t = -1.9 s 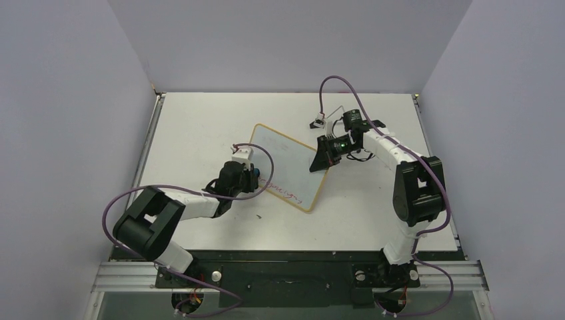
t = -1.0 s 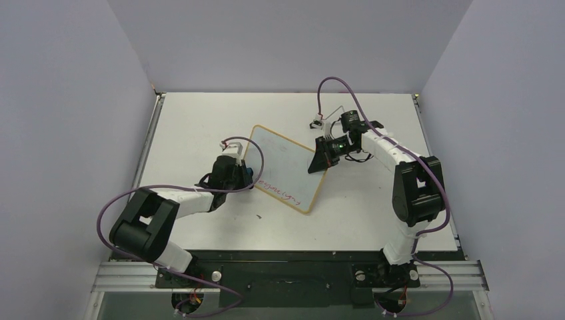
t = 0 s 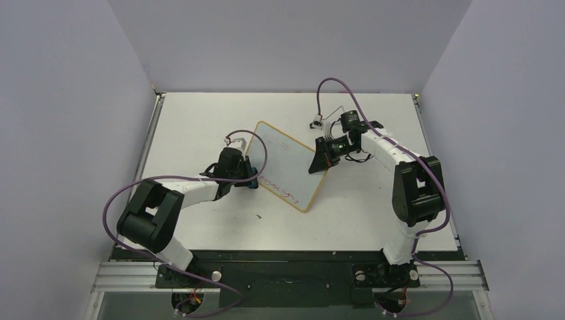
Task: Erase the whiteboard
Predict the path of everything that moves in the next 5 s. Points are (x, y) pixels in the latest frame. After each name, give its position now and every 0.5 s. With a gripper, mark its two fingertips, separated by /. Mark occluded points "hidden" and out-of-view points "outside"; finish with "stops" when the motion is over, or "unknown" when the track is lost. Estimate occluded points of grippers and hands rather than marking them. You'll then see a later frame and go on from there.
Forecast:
blue and black eraser: (253, 179) (228, 168) (236, 174) (240, 171) (244, 168) (247, 168) (246, 176) (250, 180) (246, 178) (258, 183) (246, 179)
robot's left gripper: (250, 178)/(255, 178) (219, 165)/(224, 164) (234, 173)/(239, 173) (234, 171)/(238, 170) (232, 170)/(236, 168) (249, 168)/(253, 167) (242, 180)/(246, 180) (250, 182)/(254, 183) (244, 178)/(248, 178) (257, 185)/(262, 186) (246, 182)/(250, 183)
robot's right gripper: (309, 172)/(310, 171) (308, 173)/(309, 173) (308, 174)/(308, 173) (307, 174)/(308, 174) (304, 179)/(305, 179) stops

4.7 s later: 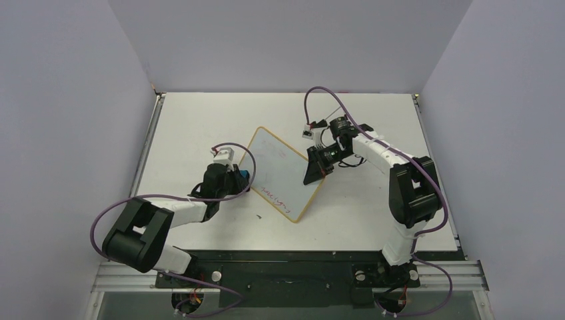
blue and black eraser: (245, 179) (248, 179) (249, 179) (264, 179) (279, 191) (277, 191) (260, 177) (280, 187) (291, 197) (276, 189) (277, 188)
robot's left gripper: (242, 180)/(246, 180) (258, 185)/(263, 186) (247, 180)/(251, 181) (262, 180)/(266, 181) (280, 193)/(283, 195) (277, 193)/(281, 195) (255, 175)/(259, 176) (279, 185)/(283, 187) (301, 204)/(304, 207) (264, 186)/(268, 188) (273, 188)/(277, 190)

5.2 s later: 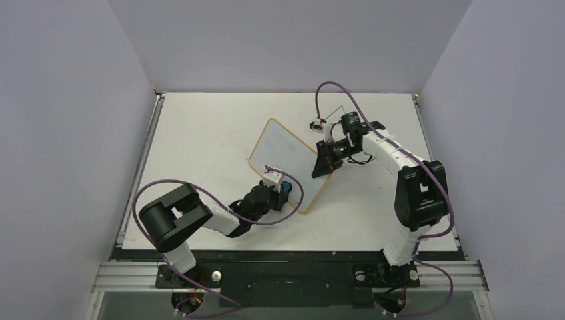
yellow-framed whiteboard: (290, 166) (283, 168) (281, 172) (281, 172) (284, 170) (282, 169) (281, 171) (281, 171) (284, 169) (286, 168) (300, 157)
blue and black eraser: (285, 190) (319, 214) (290, 194) (271, 194) (285, 197) (310, 209) (285, 187) (256, 179) (261, 155) (276, 160) (250, 170)
robot's left gripper: (284, 191)/(289, 193) (319, 212)/(322, 215) (287, 193)/(291, 196) (267, 194)/(272, 196) (282, 196)/(287, 198) (313, 210)/(316, 213) (283, 185)/(287, 188) (251, 179)/(255, 180) (259, 155)/(263, 156) (290, 160)/(294, 162) (247, 172)/(251, 174)
robot's right gripper: (312, 176)/(313, 176) (308, 176)/(309, 176) (307, 179)/(307, 179) (306, 179)/(307, 179) (309, 177)/(310, 177) (309, 175)/(310, 174) (307, 177)/(308, 176) (307, 177)/(308, 177) (307, 178)/(308, 177) (310, 176)/(311, 175) (325, 162)/(326, 162)

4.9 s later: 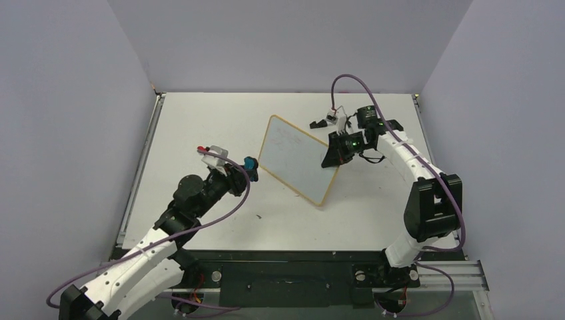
yellow-framed whiteboard: (298, 160) (312, 133) (329, 115) (344, 116) (340, 123) (341, 128) stops
blue and black eraser: (251, 168) (242, 182) (241, 182) (241, 182) (241, 182) (246, 188) (250, 193) (251, 194) (250, 195) (247, 196) (252, 197)
robot's left gripper: (250, 167)/(254, 169) (240, 181)/(245, 183) (239, 181)/(243, 183) (239, 182)/(243, 183) (239, 182)/(244, 183) (244, 187)/(248, 188) (248, 193)/(252, 194) (248, 193)/(252, 194) (247, 195)/(251, 195) (240, 195)/(250, 196) (236, 191)/(250, 192)
robot's right gripper: (323, 165)/(323, 164) (334, 141)/(335, 141) (355, 112)/(356, 112) (358, 127)/(360, 128) (353, 134)/(355, 135) (348, 137)/(357, 137) (348, 137)/(361, 137) (351, 136)/(370, 136) (369, 128)/(391, 126) (377, 138)/(400, 136) (381, 141)/(406, 138)

